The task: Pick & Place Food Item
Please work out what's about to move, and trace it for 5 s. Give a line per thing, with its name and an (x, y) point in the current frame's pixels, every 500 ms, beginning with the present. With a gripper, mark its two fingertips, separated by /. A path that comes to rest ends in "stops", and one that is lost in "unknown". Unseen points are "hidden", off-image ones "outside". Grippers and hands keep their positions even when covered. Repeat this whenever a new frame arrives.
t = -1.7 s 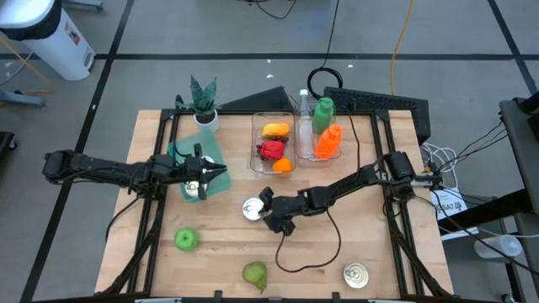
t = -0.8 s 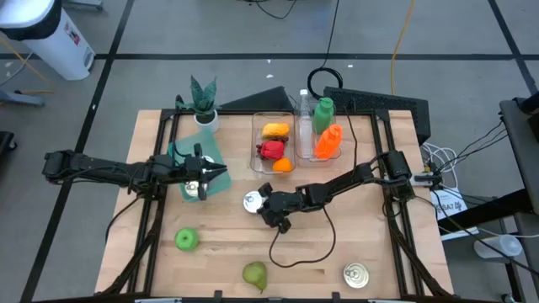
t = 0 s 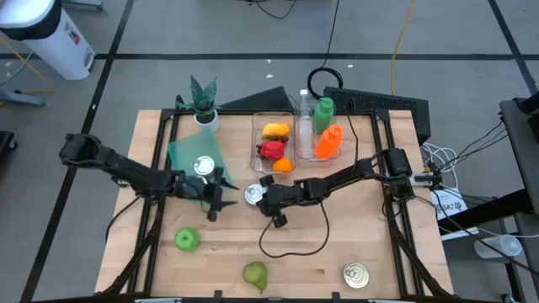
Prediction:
silver tin can: (254, 195) (254, 194) (254, 193) (252, 192) (251, 192) (238, 185) (213, 171) (204, 167) stops
robot's left gripper: (240, 190)/(238, 202) (248, 188)/(246, 208) (250, 187)/(248, 205) (252, 188)/(251, 201) (252, 190)/(251, 197) (241, 183)/(242, 189) (206, 169)/(209, 176) (200, 162)/(203, 169) (200, 160)/(203, 167) (198, 161)/(205, 177) (201, 161)/(207, 179)
robot's right gripper: (256, 204)/(256, 204) (255, 200)/(255, 200) (253, 200)/(253, 200) (251, 198)/(251, 198) (251, 197)/(251, 197) (258, 209)/(256, 199) (284, 216)/(283, 207) (290, 212)/(289, 204) stops

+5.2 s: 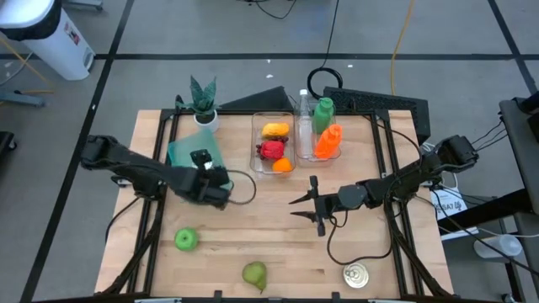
green apple: (186, 239) (186, 239) (186, 239) (186, 239) (186, 239) (186, 239) (186, 239) (187, 240) (195, 238) (208, 233) (221, 229)
robot's left gripper: (211, 158)/(215, 177) (238, 199)/(235, 210) (225, 171)/(225, 174) (225, 165)/(225, 168) (225, 165)/(225, 168) (225, 166)/(226, 169) (206, 183)/(207, 186) (170, 226)/(171, 228) (170, 246)/(171, 249) (186, 238)/(186, 241) (207, 229)/(207, 232)

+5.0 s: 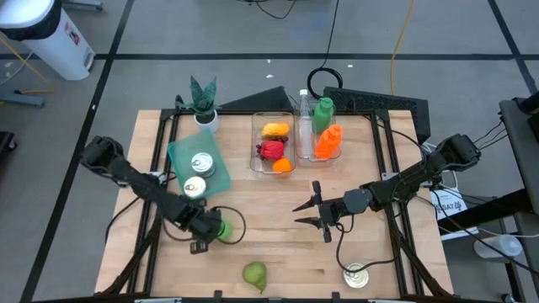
green apple: (221, 229) (237, 227) (246, 226) (248, 224) (262, 214) (275, 212) stops
robot's left gripper: (207, 229)/(207, 232) (225, 223)/(225, 226) (235, 219)/(235, 222) (235, 243)/(234, 246) (248, 217)/(247, 219) (247, 210)/(246, 212) (219, 180)/(219, 183) (215, 169)/(215, 172) stops
robot's right gripper: (294, 220)/(293, 211) (295, 220)/(293, 212) (295, 220)/(293, 212) (295, 220)/(293, 212) (295, 220)/(293, 212) (295, 220)/(293, 212) (297, 228)/(294, 220) (276, 209)/(274, 201) (276, 217)/(273, 210) (275, 215)/(272, 205) (272, 217)/(268, 204)

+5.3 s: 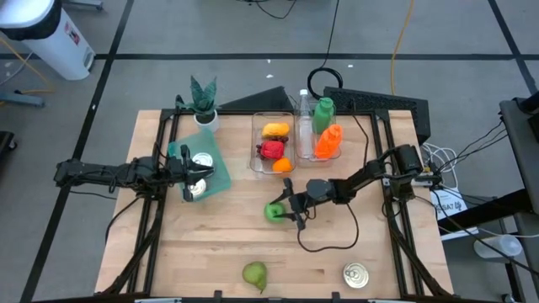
green apple: (275, 211) (275, 210) (274, 208) (273, 211) (286, 203) (306, 193) (312, 191) (302, 191) (279, 160) (271, 155) (270, 158)
robot's right gripper: (272, 215)/(269, 204) (272, 214)/(270, 205) (271, 210)/(271, 208) (266, 212)/(265, 211) (280, 209)/(280, 209) (309, 188)/(309, 188) (319, 187)/(319, 187) (304, 188)/(304, 188) (278, 153)/(278, 153) (270, 147)/(270, 147) (271, 152)/(271, 152)

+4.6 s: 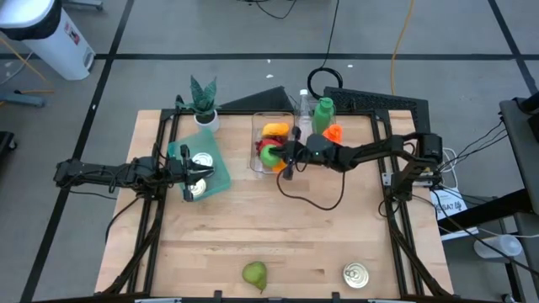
robot's right gripper: (269, 148)/(269, 148) (271, 153)/(271, 152) (269, 153)/(273, 142) (309, 178)/(309, 174) (323, 174)/(323, 173) (323, 172)/(323, 172) (323, 172)/(323, 172) (325, 170)/(325, 170) (331, 171)/(331, 171) stops

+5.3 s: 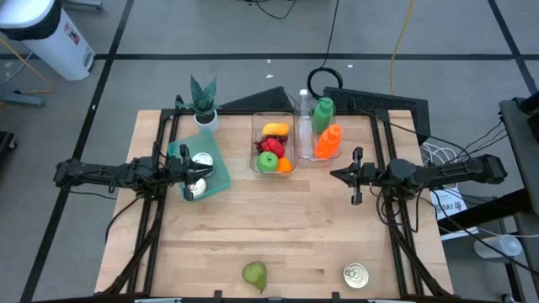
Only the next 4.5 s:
gold-rimmed tin can: (355, 274) (355, 274) (355, 274) (355, 274) (355, 274) (340, 258) (313, 223) (301, 207) (280, 207) (279, 211)
robot's right gripper: (331, 172)/(331, 172) (330, 187)/(330, 187) (321, 222)/(321, 222) (343, 259)/(343, 259) (354, 278)/(354, 278) (337, 249)/(337, 249) (311, 217)/(311, 217) (300, 202)/(300, 202) (276, 202)/(276, 202) (274, 208)/(274, 208)

